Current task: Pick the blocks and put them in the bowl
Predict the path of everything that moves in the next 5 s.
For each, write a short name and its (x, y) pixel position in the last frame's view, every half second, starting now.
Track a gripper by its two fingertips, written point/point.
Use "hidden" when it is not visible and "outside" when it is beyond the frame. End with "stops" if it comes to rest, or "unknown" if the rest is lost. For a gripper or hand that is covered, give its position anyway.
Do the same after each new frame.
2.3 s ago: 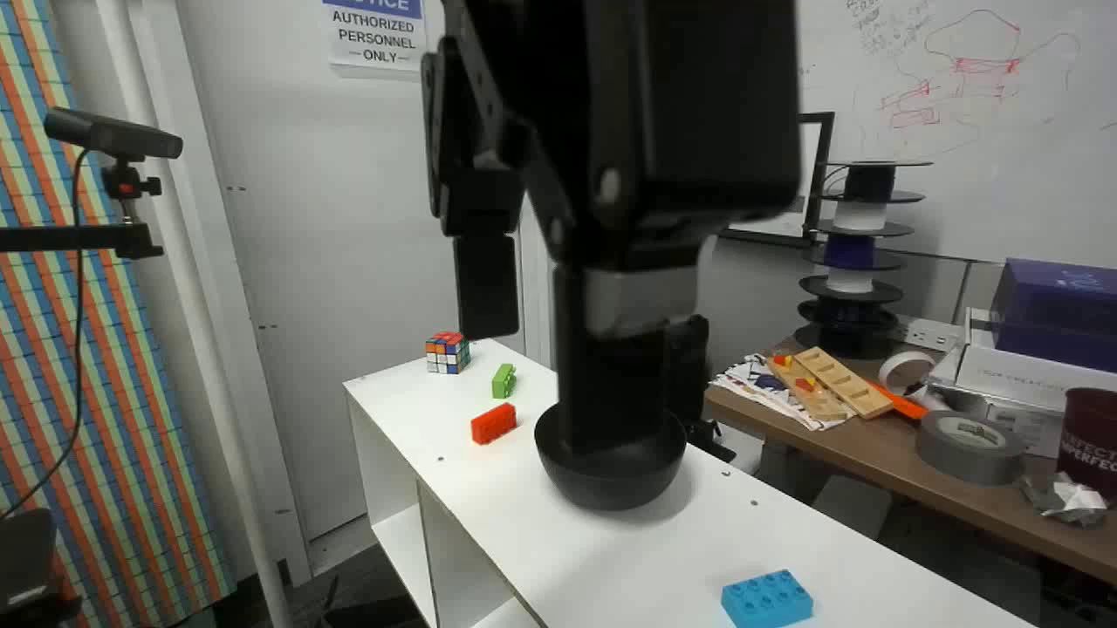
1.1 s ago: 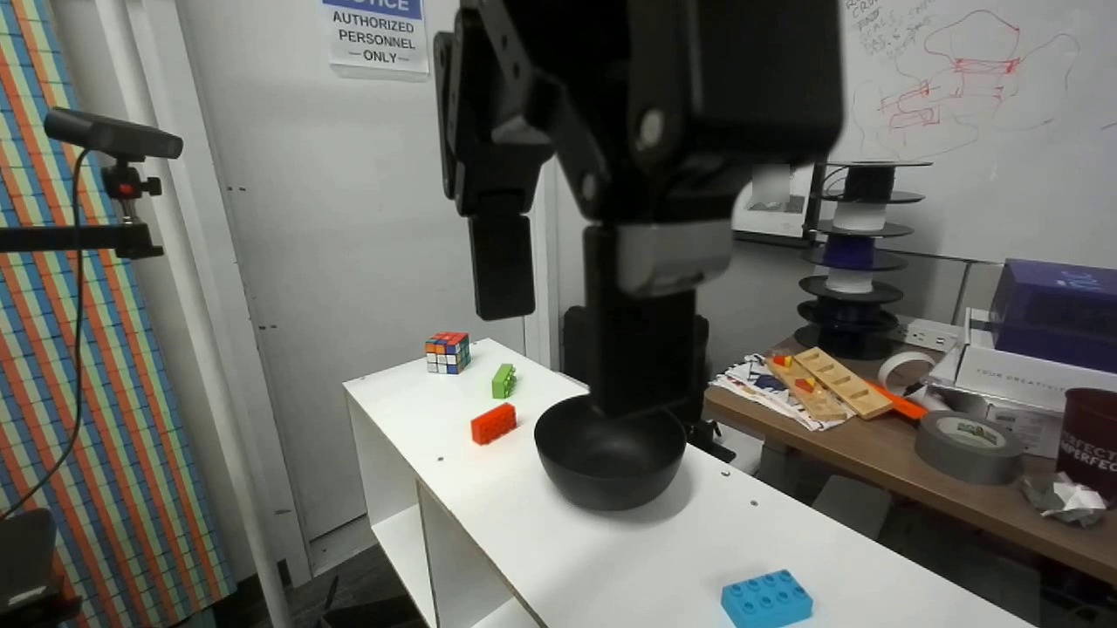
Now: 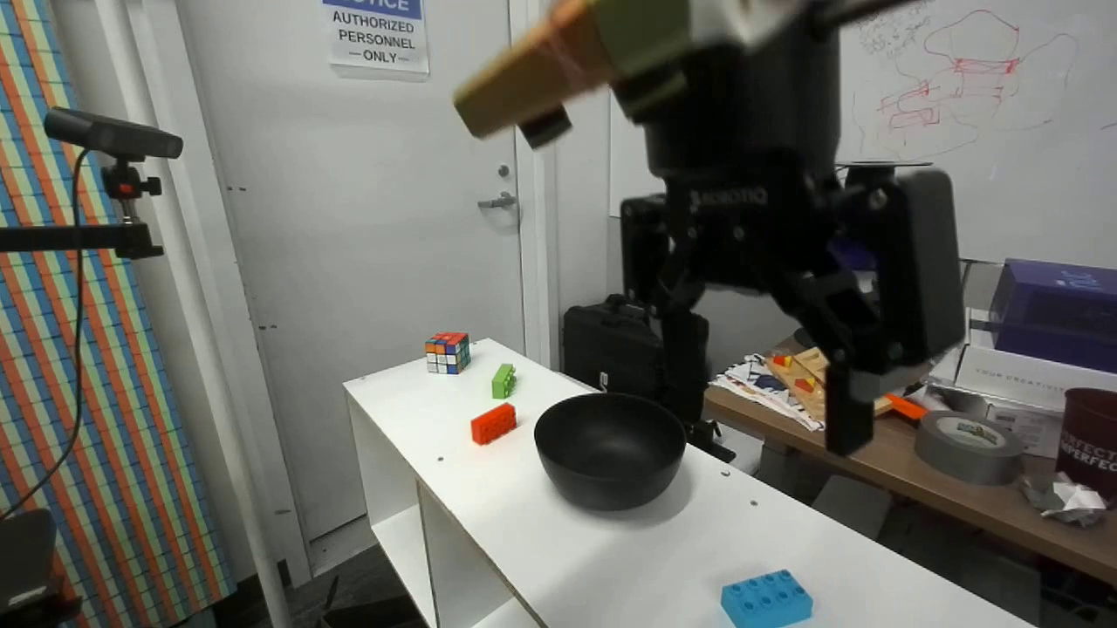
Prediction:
blue block: (766, 600) (766, 600) (766, 600) (766, 600) (766, 600) (787, 607) (824, 612) (700, 476) (628, 451) (601, 454) (602, 461)
gripper: (845, 444)/(688, 384) (856, 529)/(741, 453) (890, 604)/(779, 515) outside/(761, 564) outside/(721, 590) outside outside (719, 498)/(681, 486) (627, 431)/(585, 425) (670, 393)/(588, 379) (970, 418)/(810, 373)

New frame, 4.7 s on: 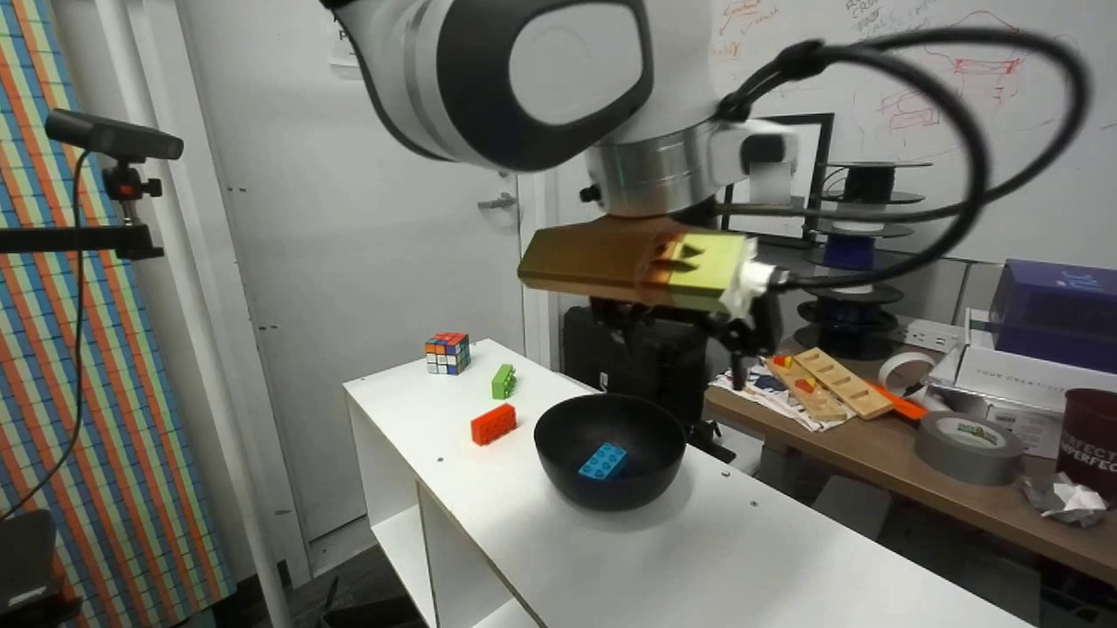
yellow block: hidden hidden hidden hidden hidden hidden hidden (892, 508) (799, 452) (655, 376) (631, 409)
gripper: (732, 383)/(638, 365) (1104, 468)/(900, 401) outside/(984, 564) outside outside outside outside outside/(906, 626) (845, 470)/(796, 454) (650, 407)/(612, 397) (608, 442)/(574, 436)

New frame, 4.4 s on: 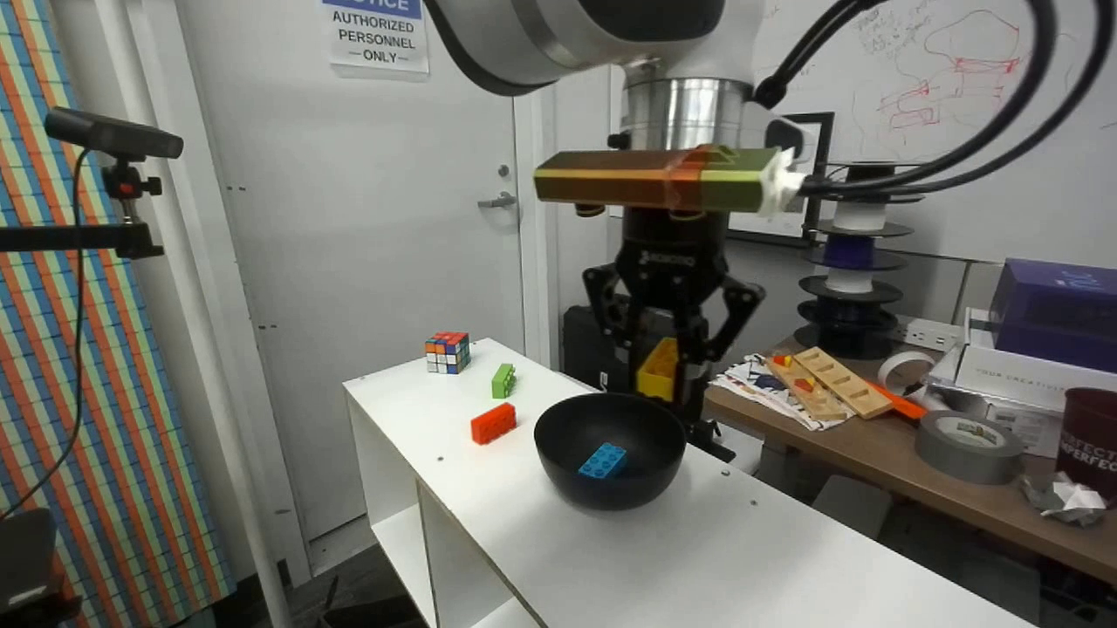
yellow block: (660, 370) (635, 403) (611, 435) (595, 459) stops
gripper: (680, 406)/(640, 395) (610, 437)/(576, 430) (624, 428)/(560, 421) (673, 364)/(579, 359) (665, 370)/(570, 364) (646, 366)/(558, 367) (564, 341)/(495, 352) (538, 338)/(479, 351) (513, 378)/(458, 382) (516, 382)/(464, 388) (522, 383)/(487, 392)

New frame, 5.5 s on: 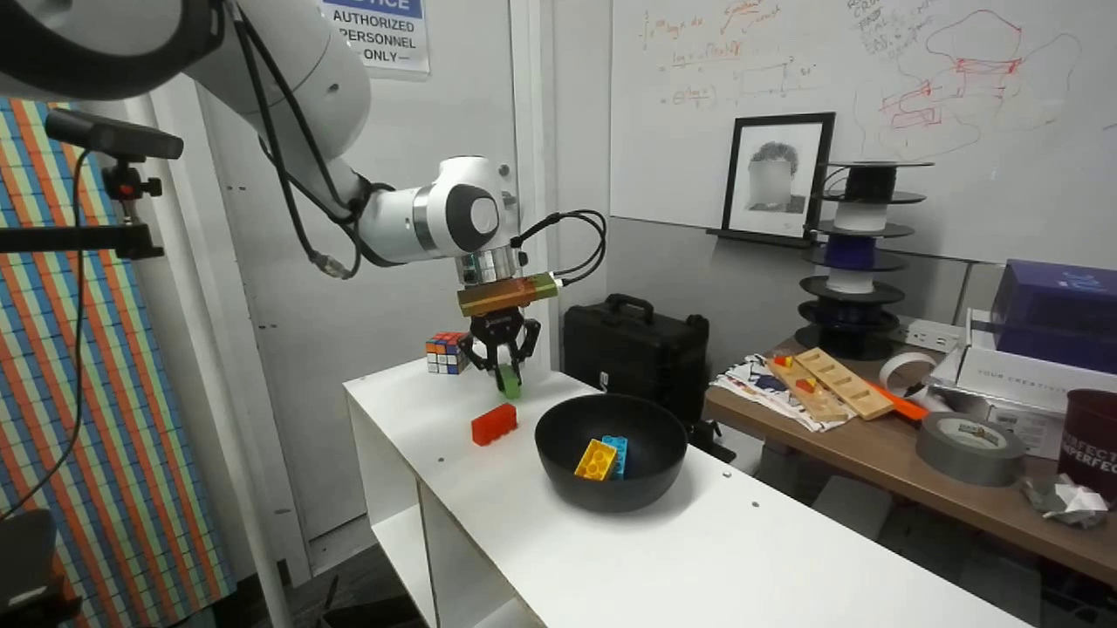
green block: (508, 380) (531, 343) (592, 356) (629, 456) (632, 467) stops
red block: (494, 422) (494, 422) (494, 422) (494, 422) (494, 422) (494, 422) (494, 422) (494, 422) (491, 419) (488, 416) (515, 400)
gripper: (518, 382)/(503, 387) (542, 342)/(527, 346) (609, 360)/(589, 362) (656, 409)/(614, 410) (609, 362)/(546, 368) (535, 348)/(482, 348) (525, 390)/(481, 373) (528, 430)/(486, 407) (518, 437)/(480, 415) (500, 424)/(486, 416) (504, 409)/(492, 401)

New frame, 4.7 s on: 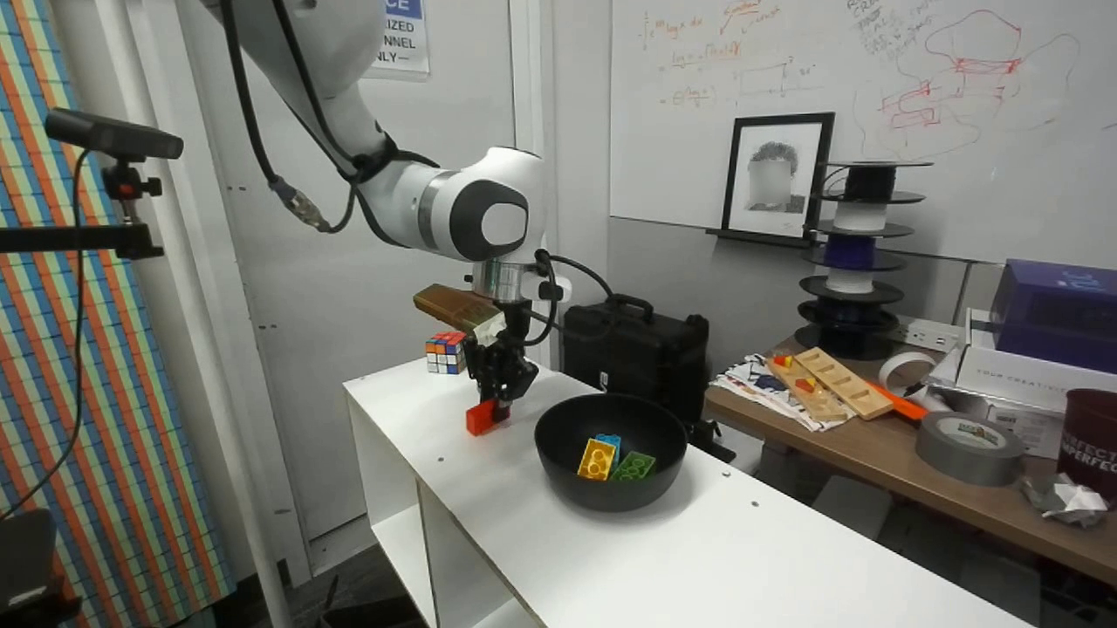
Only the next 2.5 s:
red block: (487, 415) (529, 392) (571, 369) (605, 378) (620, 434) (620, 434)
gripper: (499, 419)/(488, 412) (517, 390)/(506, 383) (588, 343)/(575, 337) (616, 371)/(593, 362) (617, 367)/(565, 352) (555, 304)/(489, 305)

